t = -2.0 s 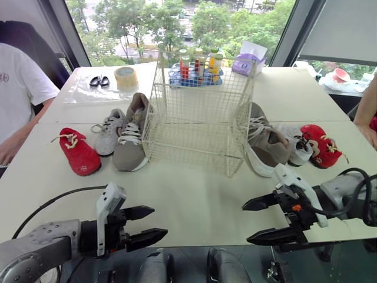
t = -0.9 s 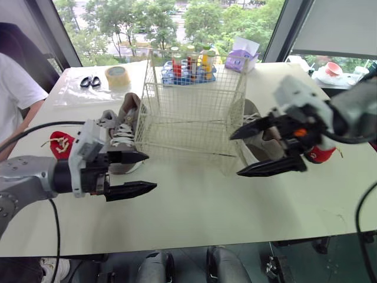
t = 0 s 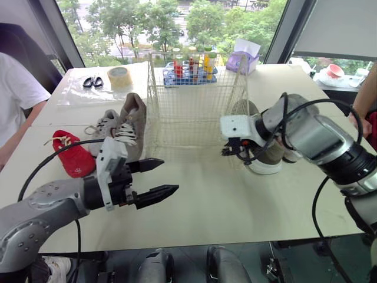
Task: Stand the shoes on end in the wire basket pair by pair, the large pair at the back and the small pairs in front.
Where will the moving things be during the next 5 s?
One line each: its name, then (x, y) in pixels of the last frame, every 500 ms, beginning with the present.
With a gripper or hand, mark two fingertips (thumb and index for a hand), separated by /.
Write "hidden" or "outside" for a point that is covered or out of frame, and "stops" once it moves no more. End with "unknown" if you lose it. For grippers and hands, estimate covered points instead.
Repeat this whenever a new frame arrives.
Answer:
large grey sneaker: (257, 137) (257, 137) (257, 137) (256, 138) (259, 140) (293, 80) (311, 21) (228, 24) (200, 36) (191, 26) (184, 10)
left gripper: (164, 162)/(179, 186) (167, 158)/(181, 180) (169, 155)/(183, 174) (182, 162)/(198, 177) (181, 165)/(197, 180) (170, 143)/(184, 153) (153, 106)/(164, 112) (125, 37)/(130, 46) (128, 26)/(126, 34) (130, 23)/(129, 33) (129, 19)/(131, 31)
right gripper: (224, 145)/(221, 153) (226, 117)/(220, 131) (228, 89)/(219, 109) (282, 125)/(261, 131) (286, 142)/(261, 144) (318, 85)/(297, 95) (340, 23)/(324, 40) (275, 4)/(266, 21) (247, 17)/(242, 34) (237, 21)/(233, 38) (229, 20)/(226, 37)
hand on the left: (3, 163)/(0, 171) (5, 162)/(0, 170) (7, 161)/(0, 170) (7, 161)/(0, 171) (10, 160)/(1, 169) (10, 158)/(1, 167) (10, 157)/(1, 166) outside outside outside outside
hand on the right: (351, 121)/(363, 136) outside outside (365, 143)/(376, 154) (366, 143)/(376, 154) outside outside (365, 139)/(376, 150) (363, 137)/(374, 148) (364, 138)/(374, 149) (366, 140)/(375, 151)

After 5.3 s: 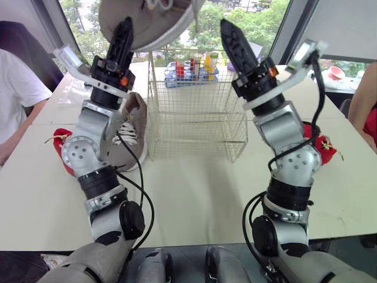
large grey sneaker: (180, 0) (200, 22) (208, 22) (249, 4) (238, 17) (230, 28) (228, 33) (224, 35) (213, 39) (203, 57) (199, 65)
left gripper: (129, 17)/(133, 29) (157, 50)/(158, 59) (162, 59)/(163, 66) (146, 90)/(166, 97) (134, 112)/(159, 120) (130, 116)/(155, 124) (132, 118)/(157, 126) (136, 123)/(161, 130) (135, 128)/(160, 135) (137, 130)/(162, 136) (98, 98)/(126, 102)
right gripper: (224, 19)/(222, 37) (216, 3)/(214, 24) (230, 5)/(226, 25) (266, 1)/(260, 5) (250, 9)/(239, 23) (242, 20)/(227, 41) (242, 26)/(226, 43) (239, 28)/(226, 40) (229, 34)/(216, 46) (234, 43)/(221, 59) (237, 75)/(232, 100)

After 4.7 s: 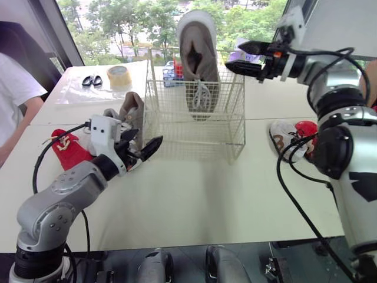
large grey sneaker: (199, 65) (199, 65) (203, 65) (204, 66) (207, 65) (212, 65) (213, 65) (215, 65) (217, 68) (220, 74) (231, 75)
large grey sneaker: (127, 134) (127, 134) (130, 133) (133, 132) (130, 75) (144, 6) (170, 16) (178, 13) (184, 11) (186, 32) (197, 53)
small white shoe: (287, 141) (287, 141) (293, 143) (294, 144) (294, 144) (297, 146) (298, 146) (299, 146) (299, 147) stops
small white shoe: (103, 133) (103, 133) (107, 131) (108, 131) (108, 130) (114, 128) (114, 128) (115, 128) (116, 130) (117, 133) (118, 133)
small red shoe: (315, 143) (315, 143) (320, 145) (322, 146) (322, 146) (326, 149) (326, 149) (327, 149) (326, 150) stops
white wire basket: (195, 109) (195, 109) (199, 108) (201, 108) (202, 108) (206, 108) (206, 108) (207, 108) (207, 110) (207, 114) (209, 115)
left gripper: (138, 130)/(163, 136) (72, 76)/(101, 80) (121, 99)/(130, 103) (135, 116)/(142, 113) (127, 109)/(133, 105) outside (161, 0)/(172, 5) (171, 0)/(182, 5) (177, 3)/(188, 2) (179, 14)/(190, 12) (191, 36)/(203, 37)
right gripper: (237, 47)/(225, 65) (237, 93)/(237, 123) (215, 126)/(209, 157) (214, 126)/(203, 156) (228, 102)/(215, 133) (238, 69)/(225, 99) (241, 67)/(225, 95) (241, 65)/(224, 94) (240, 66)/(221, 95) (240, 64)/(218, 92) (238, 63)/(217, 93)
hand on the left: outside outside outside (12, 154)/(2, 163) (8, 152)/(2, 161) (14, 148)/(5, 157) (16, 148)/(5, 157) (16, 147)/(5, 157) (18, 149)/(6, 158) (21, 152)/(9, 160) (21, 153)/(10, 162)

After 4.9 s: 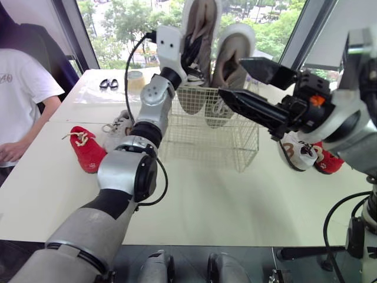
large grey sneaker: (197, 53) (200, 52) (198, 65) (195, 73) (192, 75) (193, 74) (189, 73) (186, 71) stops
small white shoe: (297, 149) (298, 150) (295, 149) (293, 147) (291, 146) (292, 146) (288, 130) hidden (212, 9) (203, 16) (203, 21)
small white shoe: (118, 133) (118, 133) (117, 134) (115, 135) (113, 136) (113, 136) (111, 136) stops
small red shoe: (325, 152) (325, 152) (322, 151) (319, 150) (317, 148) (318, 148) (317, 145) stops
white wire basket: (209, 115) (211, 114) (207, 115) (204, 116) (201, 116) (201, 116) (199, 115) stops
left gripper: (190, 37)/(202, 37) (193, 32)/(206, 38) (160, 57)/(182, 66) (150, 102)/(176, 114) (171, 166)/(193, 179) (180, 175)/(203, 189) (165, 156)/(182, 167) (132, 57)/(140, 75) (131, 6)/(139, 24) (151, 0)/(154, 18) (163, 5)/(158, 21)
right gripper: (239, 61)/(218, 91) (235, 73)/(214, 100) (249, 80)/(229, 101) (279, 106)/(256, 117) (319, 149)/(291, 150) (310, 157)/(283, 157) (307, 142)/(284, 142) (347, 42)/(328, 42) (293, 0)/(272, 13) (250, 7)/(223, 32) (259, 8)/(218, 52)
hand on the left: (21, 153)/(10, 162) (21, 153)/(10, 162) (19, 155)/(9, 164) (17, 158)/(7, 166) (16, 160)/(6, 169) (16, 160)/(6, 169) (14, 162)/(5, 171) outside (8, 162)/(1, 170) stops

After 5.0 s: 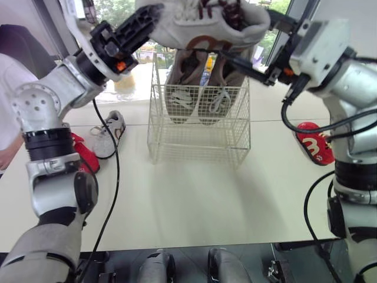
large grey sneaker: (227, 72) (227, 72) (227, 72) (227, 72) (227, 72) (223, 70) (227, 70) (229, 70) (229, 70) (232, 70) (234, 70)
large grey sneaker: (188, 70) (188, 70) (188, 70) (188, 70) (188, 70) (184, 68) (188, 68) (189, 68) (190, 68) (193, 67) (195, 67)
small white shoe: (203, 21) (177, 0) (196, 10) (197, 12) (199, 6) (253, 41) (236, 87) (227, 108) (226, 113) (229, 114) (232, 114)
left gripper: (163, 5)/(158, 21) (122, 0)/(133, 0) (158, 19)/(161, 29) (163, 22)/(165, 35) (165, 55)/(164, 66) (145, 113)/(168, 115) (140, 116)/(162, 117) (133, 116)/(154, 117) (124, 116)/(143, 116) (116, 118)/(125, 120) (112, 120)/(114, 126)
right gripper: (259, 8)/(218, 52) (250, 0)/(242, 12) (237, 0)/(232, 4) (240, 0)/(235, 3) (246, 0)/(240, 0) (277, 12)/(268, 25) (252, 62)/(244, 77) (244, 76)/(238, 97) (244, 72)/(240, 104) (225, 99)/(225, 135) (216, 112)/(215, 150)
hand on the left: (10, 161)/(1, 170) (10, 160)/(1, 169) (8, 161)/(0, 170) (8, 161)/(0, 170) (8, 161)/(0, 170) (1, 166)/(0, 174) (5, 164)/(0, 172) (6, 163)/(0, 171) (6, 163)/(0, 171) outside outside

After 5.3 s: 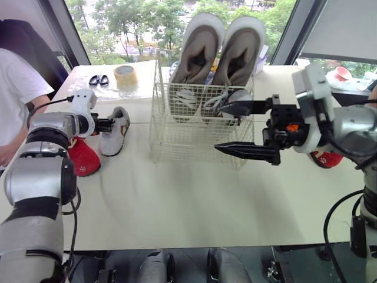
large grey sneaker: (234, 70) (240, 68) (236, 70) (238, 70) (238, 70) (239, 70) (235, 71) (230, 73) (229, 72) (226, 72) (226, 71)
large grey sneaker: (196, 67) (200, 65) (197, 67) (199, 67) (198, 67) (199, 67) (196, 68) (192, 70) (192, 70) (188, 70) (187, 69)
small white shoe: (114, 131) (120, 27) (183, 52) (191, 86) (190, 103) (191, 105) (190, 105) (187, 106) (186, 106) (183, 107) (183, 106)
small red shoe: (322, 146) (325, 147) (321, 146) (322, 146) (322, 146) (322, 146) (320, 146) (317, 144) (316, 143) (325, 94) (353, 0)
left gripper: (114, 121)/(112, 129) (99, 3)/(110, 21) (166, 39)/(174, 48) (177, 83)/(184, 89) (165, 94)/(181, 106) (149, 100)/(173, 117) (165, 127)/(183, 139) (182, 146)/(198, 156) (177, 151)/(192, 164) (152, 111)/(162, 127) (110, 28)/(109, 46)
right gripper: (217, 109)/(214, 146) (224, 93)/(219, 124) (231, 93)/(223, 121) (237, 91)/(228, 119) (238, 95)/(229, 121) (274, 98)/(257, 114) (339, 121)/(310, 123) (351, 161)/(321, 157) (338, 154)/(314, 151) (345, 95)/(327, 97) (374, 0)/(361, 9)
hand on the left: (9, 159)/(2, 167) (12, 150)/(2, 158) (11, 156)/(2, 165) (13, 155)/(4, 164) (13, 156)/(4, 165) (13, 155)/(4, 164) (13, 157)/(3, 166) (12, 160)/(3, 169) (11, 161)/(3, 169) (8, 163)/(1, 172) outside

